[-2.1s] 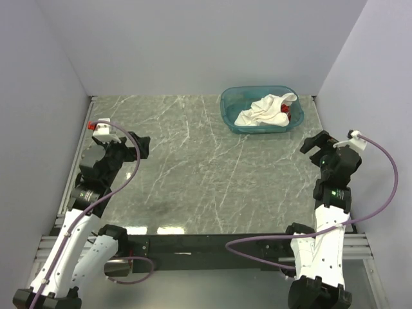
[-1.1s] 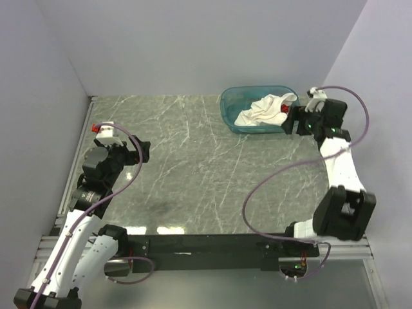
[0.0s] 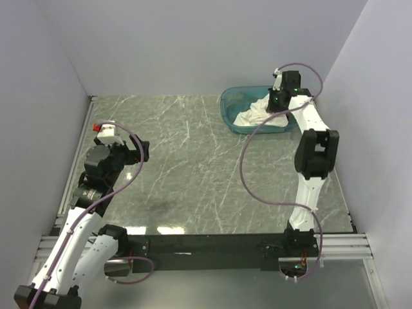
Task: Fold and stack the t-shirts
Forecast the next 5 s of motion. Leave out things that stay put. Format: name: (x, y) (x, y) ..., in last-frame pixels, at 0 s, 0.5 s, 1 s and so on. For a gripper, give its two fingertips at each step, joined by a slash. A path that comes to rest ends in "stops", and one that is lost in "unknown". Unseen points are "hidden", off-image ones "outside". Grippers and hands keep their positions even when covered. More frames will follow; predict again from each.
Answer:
white t-shirt with red Coca-Cola print: (265, 112) (258, 90) (247, 136) (234, 159) (220, 143) (210, 158) (209, 164) stops
robot's left gripper: (125, 143)/(148, 142) (124, 142)/(147, 141) (123, 141)/(146, 141) (123, 142)/(146, 141) (123, 142)/(146, 141) (125, 142)/(147, 142) (146, 145)/(165, 150) (151, 147)/(168, 153) stops
robot's right gripper: (267, 110)/(267, 110) (267, 53)/(267, 53) (284, 63)/(284, 63) (240, 101)/(240, 101) (232, 82)/(232, 82) (206, 133)/(221, 122) (234, 126)/(248, 116) (245, 132)/(253, 123) (257, 126)/(259, 114) (258, 132)/(259, 122) (258, 124)/(259, 112)

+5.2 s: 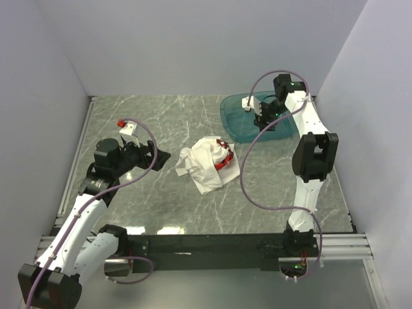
teal plastic bin: (261, 117) (267, 114) (282, 115) (299, 121) (306, 121) (308, 117) stops
robot's left gripper: (152, 148)/(170, 154) (152, 148)/(170, 154) (152, 148)/(170, 154) (152, 148)/(170, 154) (152, 148)/(170, 154) (152, 148)/(170, 154) (166, 152)/(181, 160) (197, 161)/(215, 159) (205, 156)/(211, 155) (207, 157)/(207, 157) (204, 136)/(204, 136)
robot's right gripper: (260, 132)/(260, 121) (264, 139)/(264, 132) (264, 135)/(264, 133) (274, 123)/(276, 122) (280, 116)/(282, 116) (277, 112)/(285, 110) (265, 92)/(278, 87) (229, 141)/(237, 133) (243, 137)/(251, 133) (241, 144)/(247, 141) (234, 157)/(240, 154)

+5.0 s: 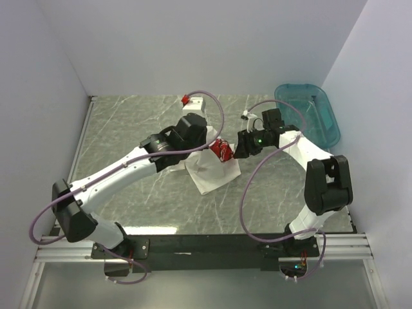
white t-shirt with red Coca-Cola print: (209, 160) (183, 139) (166, 136) (155, 147) (151, 153) (156, 155) (171, 162) (185, 169) (197, 175) stops
robot's left gripper: (204, 136)/(204, 136) (151, 85)/(151, 85) (144, 71)/(144, 71) (91, 129)/(99, 119) (88, 145)/(105, 130) (86, 161)/(105, 146) (81, 164)/(100, 147) (105, 154)/(125, 145) (150, 155)/(165, 151) (165, 149)/(181, 148) (185, 140)/(196, 142)
robot's right gripper: (234, 157)/(240, 154) (240, 150)/(246, 147) (230, 156)/(234, 151) (219, 166)/(223, 159) (183, 179)/(185, 171) (165, 184)/(169, 176) (169, 184)/(169, 184) (218, 174)/(218, 174) (290, 185)/(290, 185) (247, 187)/(248, 178) (236, 180)/(239, 172)

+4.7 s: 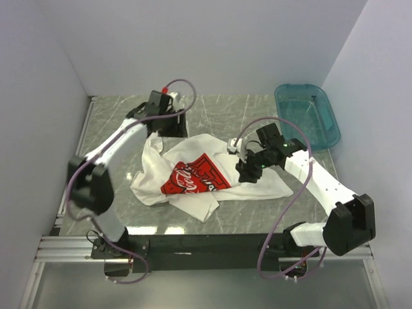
white t-shirt with red Coca-Cola print: (199, 176) (199, 176) (199, 176) (196, 161) (194, 153) stops
robot's left gripper: (175, 136)/(187, 136) (184, 141)/(195, 143) (189, 141)/(189, 141) (196, 101)/(196, 101) (175, 70)/(192, 67) (120, 127)/(141, 121) (102, 143)/(124, 135) (98, 144)/(120, 135) (91, 148)/(114, 136) stops
robot's right gripper: (239, 181)/(240, 173) (236, 180)/(238, 173) (235, 182)/(238, 174) (235, 182)/(238, 175) (227, 191)/(228, 183) (205, 212)/(204, 203) (201, 209)/(200, 204) (181, 228)/(181, 228) (195, 206)/(193, 194) (197, 205)/(196, 202) (192, 209)/(192, 209)

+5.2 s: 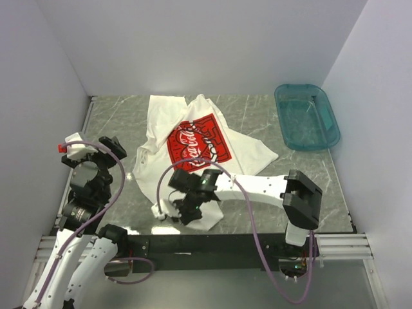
white t-shirt with red Coca-Cola print: (194, 156) (183, 180) (183, 181) (183, 181) (183, 181) (182, 182) (179, 184) stops
robot's left gripper: (91, 148)/(114, 136) (86, 151)/(109, 138) (120, 133)/(136, 124) (118, 136)/(134, 127) (112, 141)/(131, 133) stops
robot's right gripper: (184, 225)/(184, 225) (171, 228)/(165, 218) (220, 141)/(229, 135) (214, 128)/(222, 127) (214, 132)/(221, 132) (217, 133)/(217, 133) (176, 155)/(177, 153) (199, 138)/(204, 134) (179, 155)/(184, 152) (177, 160)/(182, 157) (174, 162)/(179, 159)

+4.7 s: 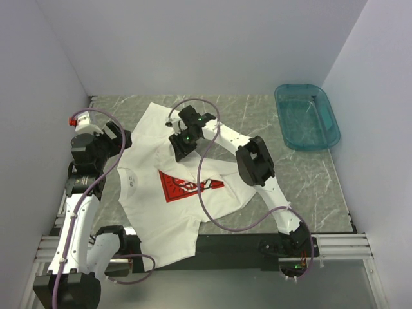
white t-shirt with red Coca-Cola print: (178, 185) (178, 185) (178, 185) (178, 185) (178, 185) (178, 185) (178, 185) (178, 185) (179, 184) (183, 180) (189, 175)
robot's right gripper: (176, 162)/(181, 158) (174, 161)/(177, 158) (174, 160)/(177, 157) (177, 156)/(177, 156) (184, 143)/(184, 143) (188, 145)/(188, 145) (187, 145)/(189, 144) (188, 143)/(190, 142) (189, 143)/(189, 143) (228, 111)/(228, 111) (247, 84)/(251, 82)

